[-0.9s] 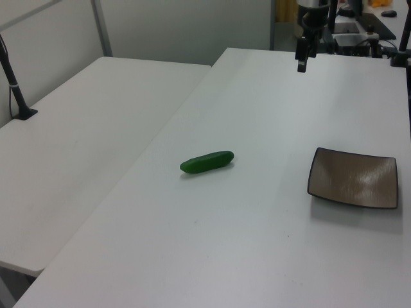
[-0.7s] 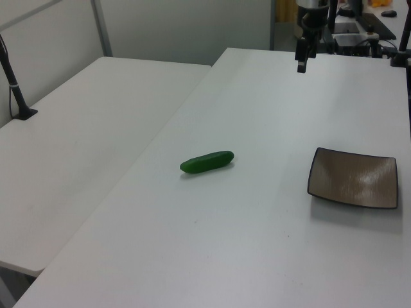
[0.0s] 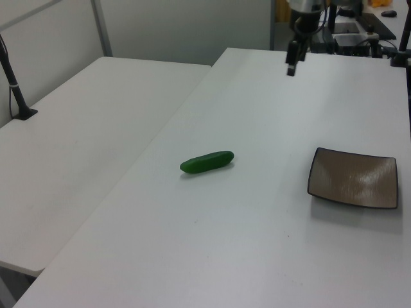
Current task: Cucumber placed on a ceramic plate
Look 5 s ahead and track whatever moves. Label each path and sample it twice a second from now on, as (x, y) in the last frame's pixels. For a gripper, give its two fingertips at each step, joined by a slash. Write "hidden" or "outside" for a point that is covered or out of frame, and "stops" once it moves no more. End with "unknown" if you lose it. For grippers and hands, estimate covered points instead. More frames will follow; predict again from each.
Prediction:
green cucumber: (207, 162) (207, 162) (207, 162) (207, 162) (207, 164) (204, 152) (209, 126) (242, 122) (292, 131) (335, 149) (351, 170)
gripper: (301, 62)/(291, 75) (254, 88)/(245, 102) (221, 117)/(214, 132) (209, 152)/(205, 171) (209, 157)/(207, 175) (206, 157)/(204, 166) (210, 126)/(206, 133) (241, 122)/(238, 130) (291, 131)/(288, 139) (340, 144)/(339, 153) (350, 149)/(351, 169)

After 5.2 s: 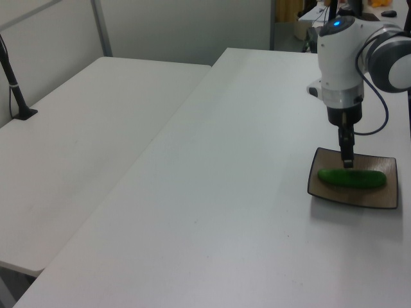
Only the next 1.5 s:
gripper: (347, 145)/(348, 166) (315, 87)/(306, 104) (307, 59)/(296, 74) (306, 52)/(294, 64)

